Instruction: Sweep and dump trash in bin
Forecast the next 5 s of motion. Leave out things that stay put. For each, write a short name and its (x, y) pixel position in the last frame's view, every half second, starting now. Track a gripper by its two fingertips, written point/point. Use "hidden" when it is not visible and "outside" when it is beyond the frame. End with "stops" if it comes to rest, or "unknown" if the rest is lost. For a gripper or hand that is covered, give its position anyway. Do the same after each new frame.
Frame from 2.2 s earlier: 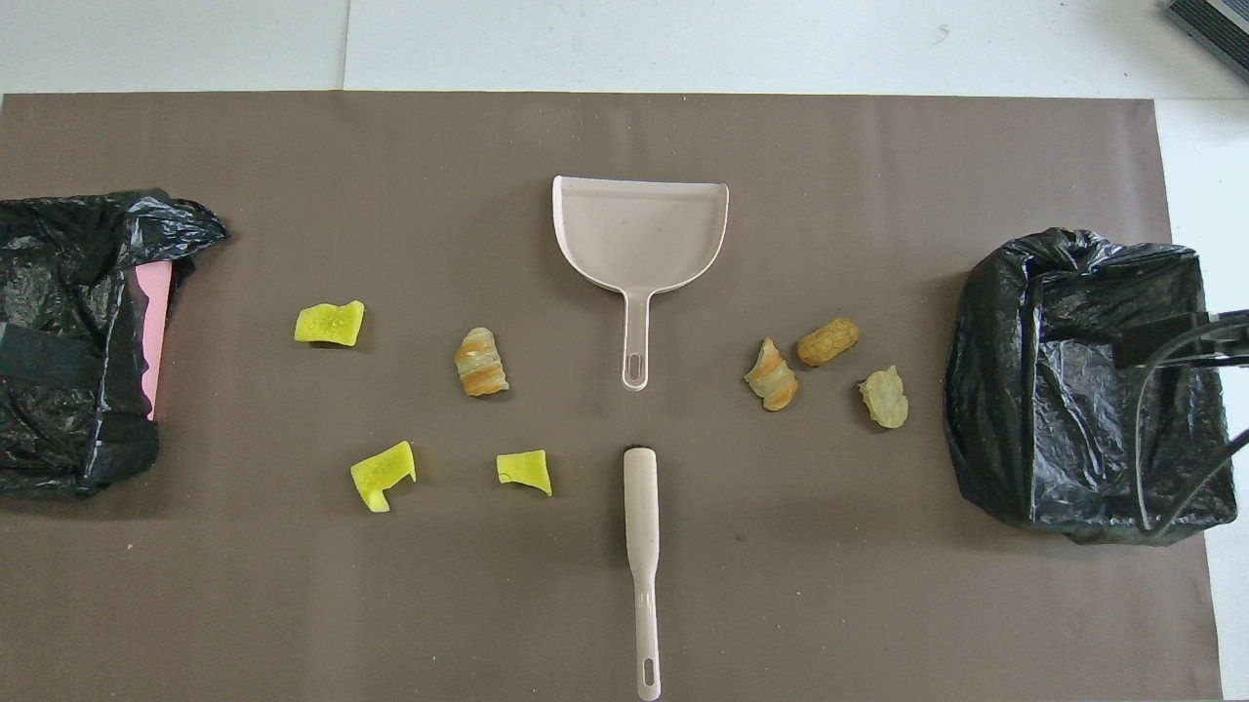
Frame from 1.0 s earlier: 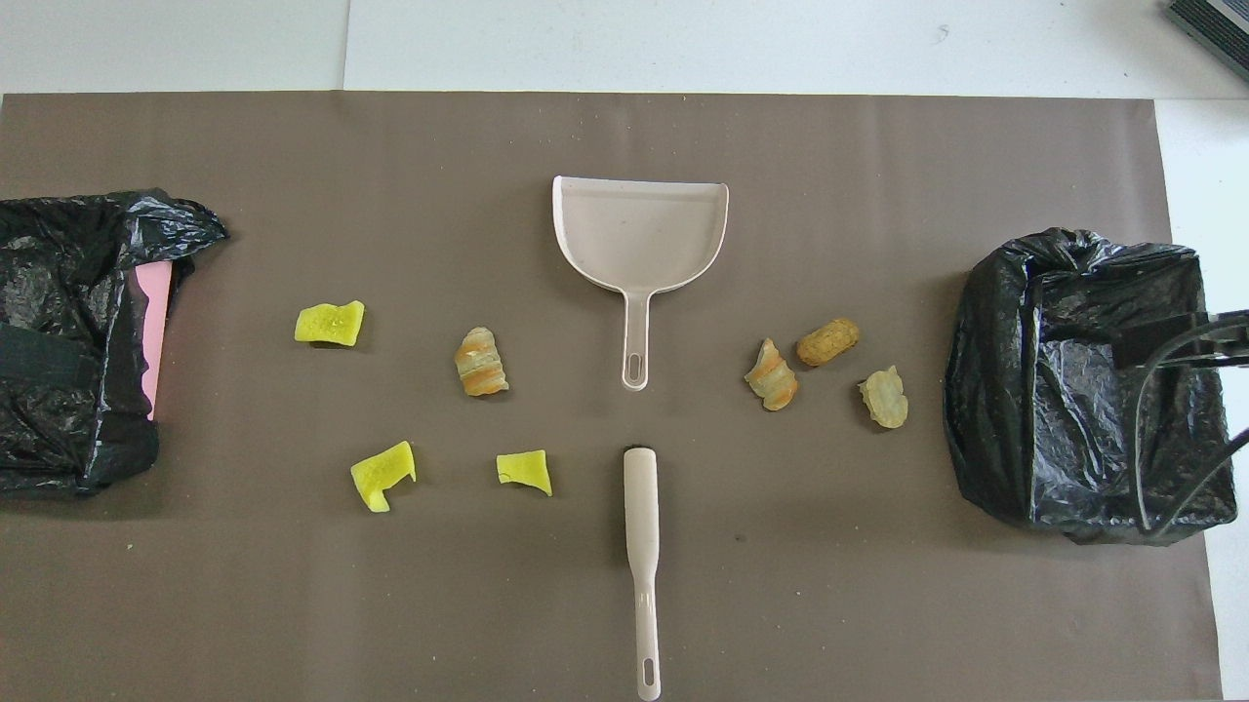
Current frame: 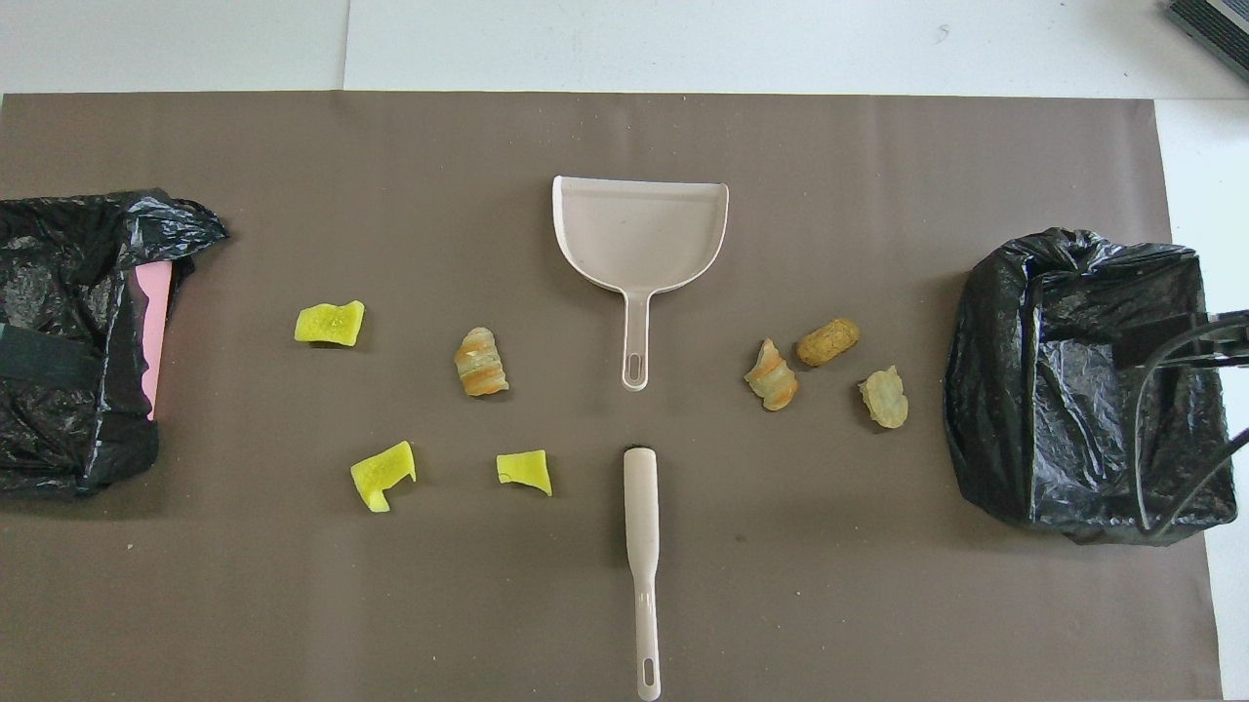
beige hand brush: (642, 567) (642, 567) (642, 567) (642, 567) (642, 567) (642, 567) (637, 565) (593, 538) (515, 487) (343, 369) (247, 316)
robot's left gripper: (80, 374)/outside (216, 435)/(98, 411) (475, 526)/(376, 503) (611, 585)/(524, 568) (682, 603)/(609, 596) (683, 610)/(610, 605) (661, 614)/(621, 611) (645, 604)/(624, 604) (532, 523)/(511, 527) (361, 403)/(339, 406) (240, 361)/(219, 360)
robot's right gripper: (1245, 351)/(1128, 354) (1245, 351)/(1128, 354) (1245, 351)/(1128, 354) (1245, 351)/(1127, 354) (1245, 351)/(1127, 354) (1244, 352)/(1126, 355) (1243, 352)/(1125, 355) (1241, 353)/(1124, 356) (1205, 350)/(1090, 357) (864, 322)/(770, 313) (710, 325)/(636, 315)

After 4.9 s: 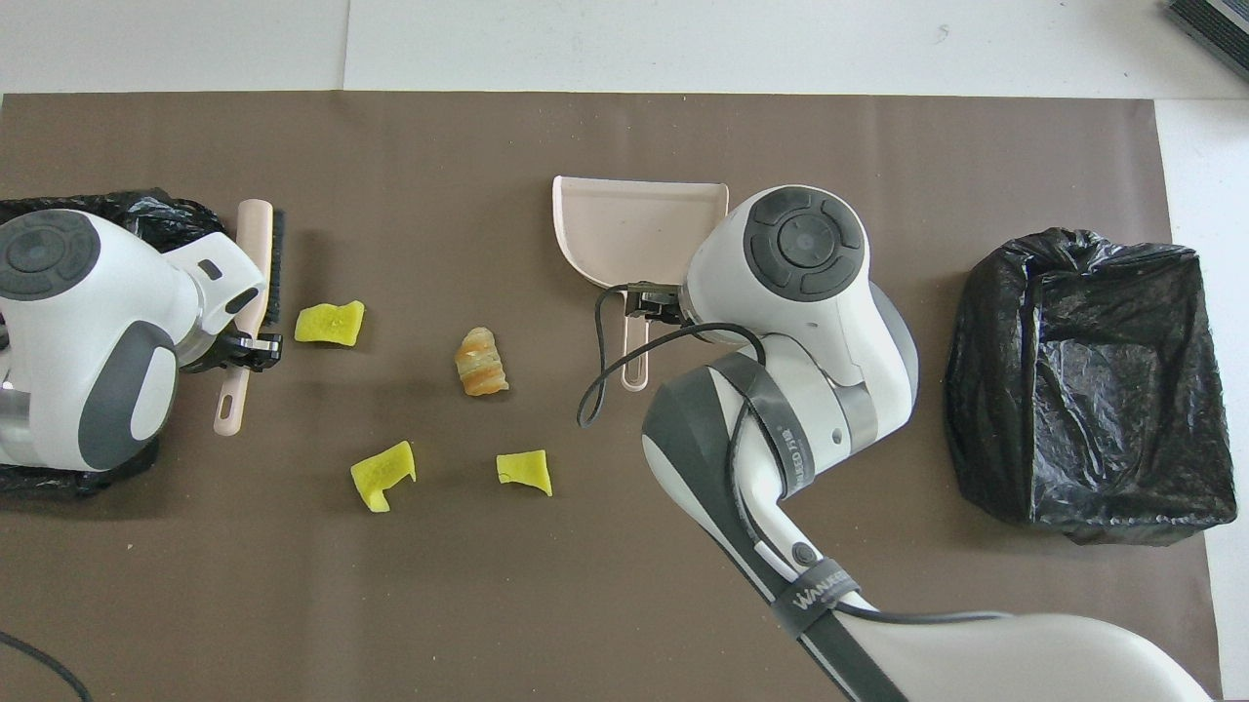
beige dustpan: (640, 253) (640, 253) (640, 253) (640, 253) (644, 251) (631, 233) (655, 326) (674, 437) (666, 444) stops
beige hand brush: (248, 312) (246, 329) (310, 378) (376, 430) (351, 438) (315, 527) (350, 550) (413, 511) (397, 492) (398, 475) (478, 505)
yellow sponge scrap, elongated: (330, 324) (330, 324) (370, 331) (451, 378) (449, 365) (449, 365) (449, 365) (449, 365) (449, 365) (450, 365) (499, 377)
yellow sponge scrap, hooked: (383, 474) (383, 474) (383, 474) (384, 474) (386, 474) (386, 474) (386, 474) (452, 438) (455, 437) (455, 437) (539, 451)
yellow sponge scrap, small: (523, 470) (523, 470) (523, 470) (523, 470) (523, 470) (523, 470) (523, 470) (523, 470) (523, 470) (523, 470) (570, 489)
striped croissant piece: (480, 363) (480, 363) (480, 363) (503, 372) (509, 376) (509, 376) (509, 376) (509, 376) (509, 376) (509, 376) (555, 369)
robot's left gripper: (251, 361)/(229, 360) (246, 377)/(225, 374) (306, 423)/(287, 419) (370, 479)/(351, 473) (345, 488)/(323, 485) (329, 567)/(305, 573) (378, 589)/(357, 597) (441, 549)/(421, 555) (416, 535)/(396, 538) (406, 513)/(387, 513) (477, 547)/(458, 543)
robot's right gripper: (728, 320)/(651, 311) (676, 341)/(604, 333) (680, 341)/(613, 333) (664, 347)/(617, 340) (651, 345)/(627, 341) (683, 324)/(659, 332) (782, 366)/(770, 391) (806, 424)/(805, 451) (787, 432)/(787, 458) (780, 434)/(777, 460) (779, 436)/(776, 461)

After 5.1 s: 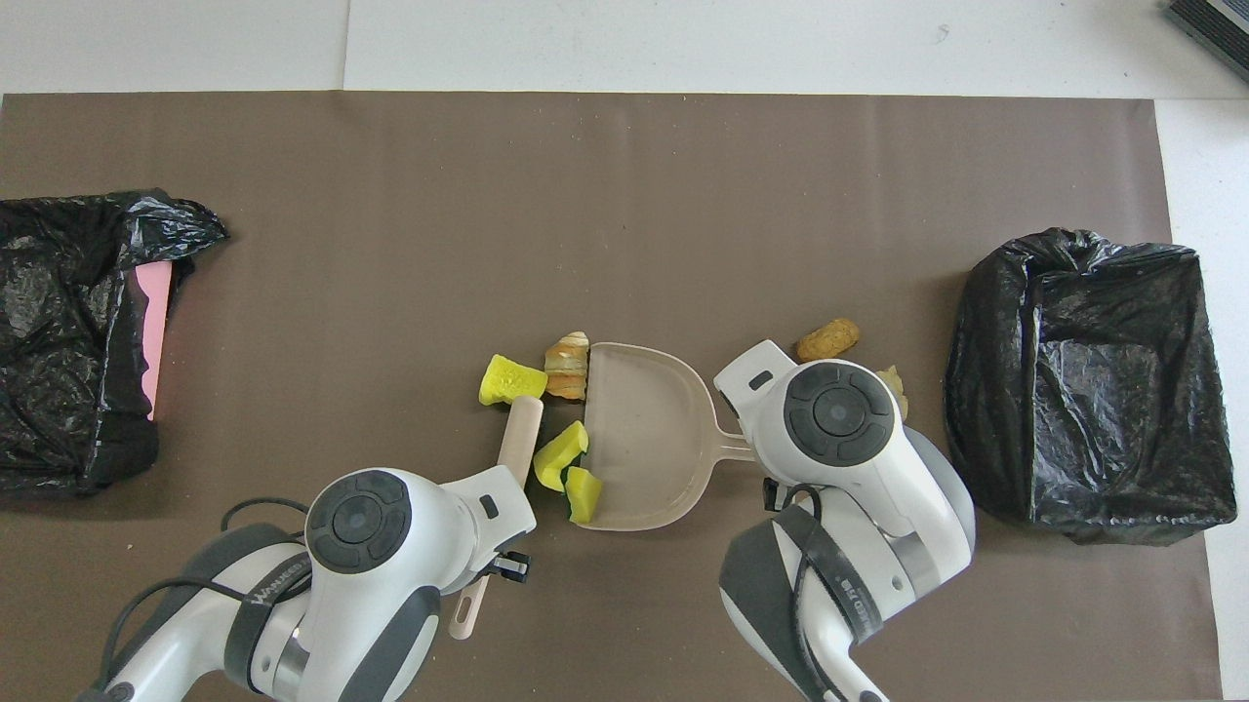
beige dustpan: (658, 439) (658, 439) (657, 439) (652, 439) (646, 439) (646, 439) (647, 436) (674, 417) (775, 368) (970, 314) (1083, 338)
beige hand brush: (498, 513) (562, 498) (511, 422) (434, 385) (476, 415) (534, 456) (541, 464) (524, 484) (548, 551) (617, 657) (617, 654)
yellow sponge scrap, elongated: (511, 380) (496, 396) (496, 396) (496, 396) (532, 413) (596, 441) (614, 444) (633, 425) (724, 376) (918, 322) (1027, 350)
yellow sponge scrap, hooked: (560, 454) (627, 447) (632, 431) (628, 431) (627, 433) (642, 446) (659, 460) (683, 442) (781, 399) (981, 354) (1095, 379)
yellow sponge scrap, small: (582, 493) (619, 491) (617, 478) (613, 479) (610, 484) (620, 495) (629, 499) (652, 483) (740, 441) (925, 391) (1035, 415)
striped croissant piece: (566, 367) (564, 365) (564, 365) (562, 365) (569, 369) (609, 387) (653, 403) (677, 384) (773, 334) (973, 281) (1083, 306)
robot's left gripper: (498, 557)/(479, 552) (588, 572)/(568, 565) (519, 465)/(498, 461) (417, 434)/(397, 431) (467, 457)/(450, 450) (556, 524)/(538, 517) (547, 504)/(527, 503) (535, 514)/(514, 517) (563, 596)/(543, 597) outside outside
robot's right gripper: (779, 436)/(776, 461) (778, 436)/(775, 462) (779, 438)/(776, 464) (771, 441)/(768, 466) (769, 442)/(765, 467) (769, 443)/(765, 468) (768, 443)/(765, 468) (794, 420)/(790, 447) (922, 380)/(916, 408) (1149, 351)/(1139, 381) outside

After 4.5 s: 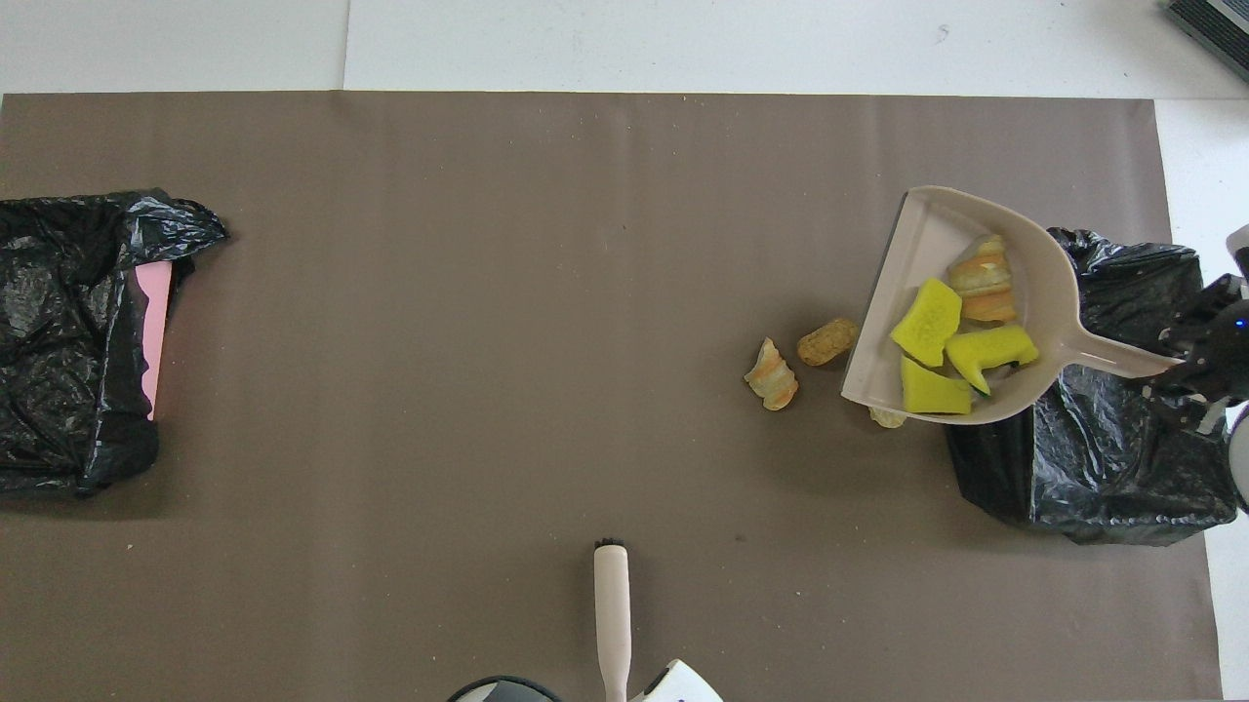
beige dustpan: (980, 314) (1088, 339) (1197, 364) (1183, 386) (1213, 386) (1214, 384) (1067, 345) (840, 287) (682, 255) (615, 241) (613, 250)
yellow sponge scrap, elongated: (927, 322) (1033, 352) (1138, 382) (1057, 415) stops
yellow sponge scrap, hooked: (991, 353) (1100, 380) (1209, 407) (1131, 425) (1124, 423) hidden hidden (1142, 396) stops
yellow sponge scrap, small: (935, 390) (1040, 416) (1146, 442) (1084, 469) (1095, 468) stops
striped croissant piece: (984, 281) (1088, 307) (1193, 333) (1077, 368) stops
robot's left gripper: outside outside (643, 614)/(577, 620) (522, 442)/(432, 441) (305, 344)/(196, 342) (123, 364)/outside (89, 362)/outside (79, 372)/outside (80, 373)/outside (65, 377)/outside (69, 379)/outside
robot's right gripper: (1160, 353)/(1150, 383) outside outside outside outside outside outside (961, 354)/(940, 380) (723, 352)/(697, 360) (627, 337)/(602, 336) (630, 349)/(605, 347)

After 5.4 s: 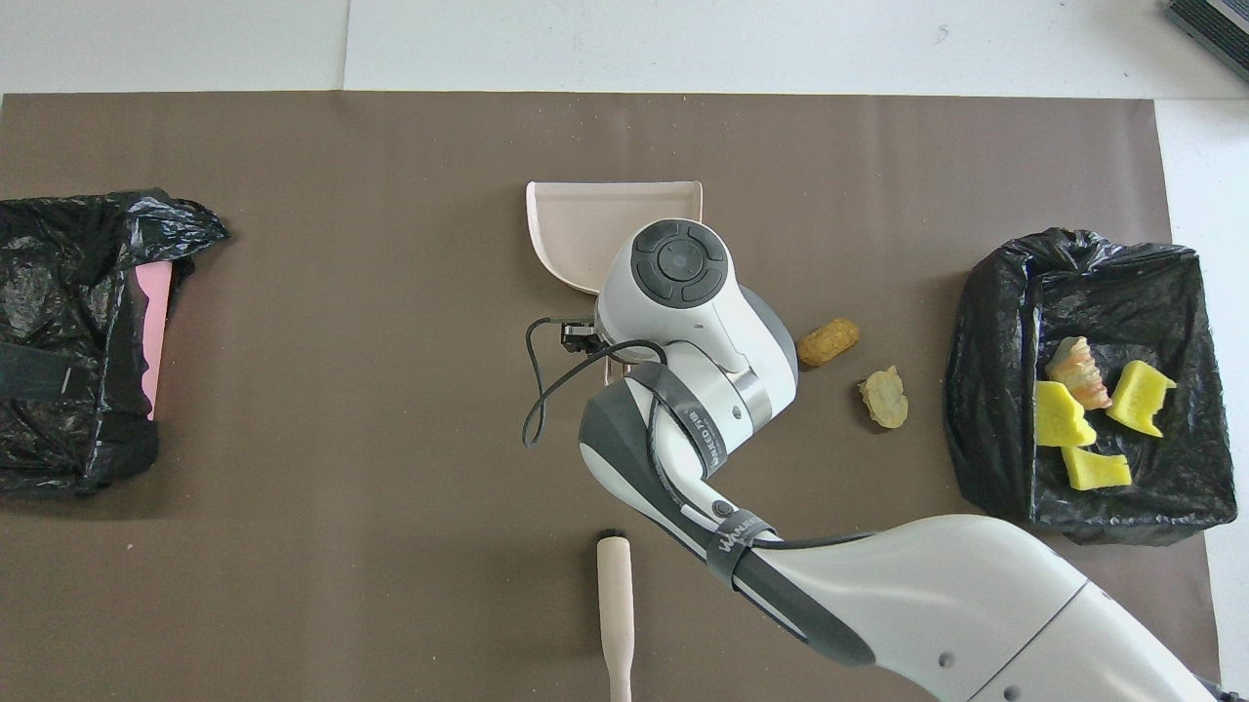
beige dustpan: (615, 257) (615, 257) (615, 257) (615, 257) (615, 257) (615, 257) (611, 257) (596, 262) (575, 293) (574, 333) (598, 352)
beige hand brush: (617, 647) (617, 647) (617, 647) (617, 647) (617, 647) (617, 647) (617, 647) (630, 641) (694, 608) (818, 518) (912, 428)
robot's left gripper: (71, 381)/outside (86, 376)/outside (283, 323)/(173, 300) (522, 317)/(433, 304) (616, 313)/(539, 311) (642, 312)/(572, 316) (623, 311)/(595, 313) (602, 316)/(577, 314) (518, 350)/(497, 334) (516, 378)/(504, 356) (528, 386)/(518, 362)
robot's right gripper: (640, 348)/(594, 346) (676, 379)/(594, 378) (679, 536)/(590, 538) (680, 663)/(600, 666) (669, 700)/(594, 699) outside outside (625, 700)/(604, 699) (708, 672)/(685, 671) (844, 554)/(822, 555) (941, 455)/(919, 459)

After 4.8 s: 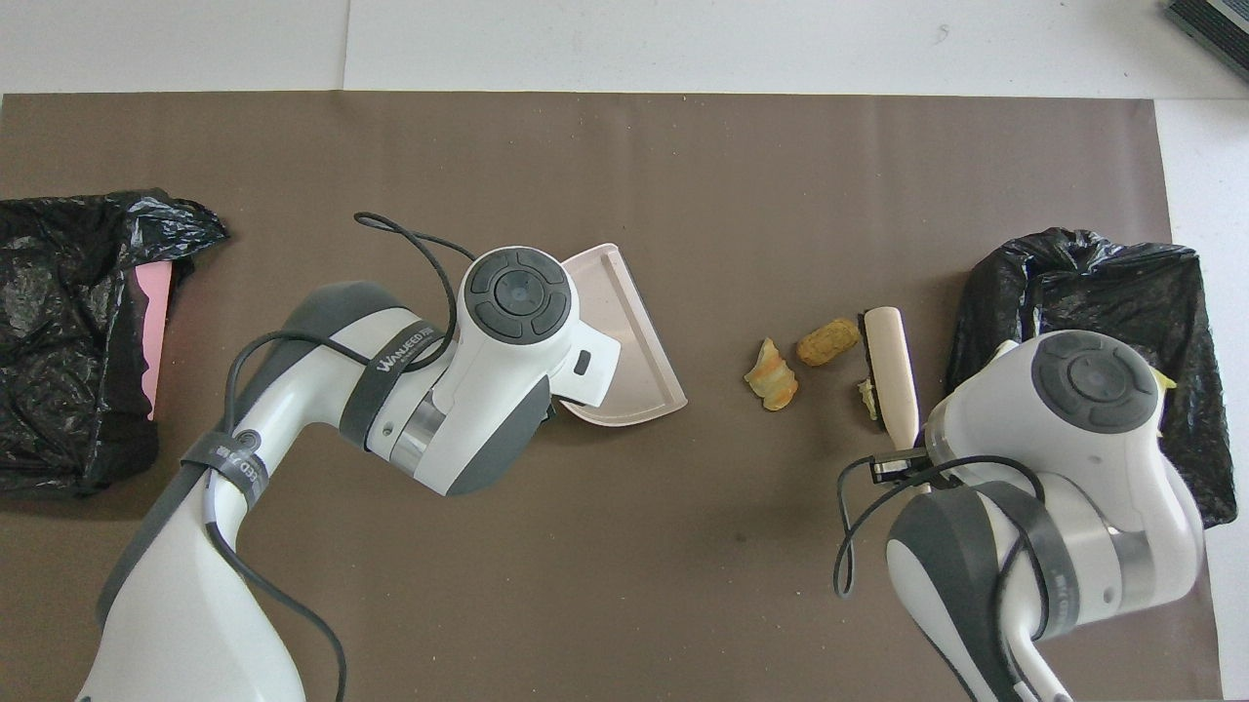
beige dustpan: (589, 345) (613, 363) (622, 370) (613, 385) (598, 390) (575, 379) (501, 354) (287, 331) (75, 334) hidden hidden
beige hand brush: (906, 439) (923, 410) (890, 417) (777, 438) (731, 450) (780, 449) (765, 492) (693, 560) (670, 586) (665, 593) (662, 595)
pointed croissant piece: (771, 376) (771, 376) (771, 376) (687, 417) (618, 435) (575, 420) (488, 391) (275, 371) (64, 381) hidden hidden
golden brown nugget: (827, 341) (827, 341) (825, 341) (729, 361) (645, 367) (582, 353) (485, 324) (276, 301) (55, 314) hidden (29, 339)
pale yellow nugget: (884, 398) (892, 396) (874, 400) (750, 423) (661, 435) (627, 431) (550, 414) (343, 401) (137, 400) hidden hidden
robot's left gripper: (524, 384)/(513, 361) (542, 403)/(533, 380) (547, 411)/(539, 388) (540, 428)/(532, 404) (534, 439)/(526, 415) (523, 433)/(517, 409) (415, 392)/(409, 366) (168, 366)/(164, 336) outside outside outside
robot's right gripper: (926, 476)/(903, 478) (953, 440)/(932, 444) (909, 451)/(889, 454) (787, 475)/(768, 477) (699, 498)/(680, 497) (812, 470)/(790, 471) (786, 537)/(761, 536) (699, 611)/(676, 609) (682, 634)/(661, 632) (677, 640)/(656, 639) (684, 640)/(646, 640)

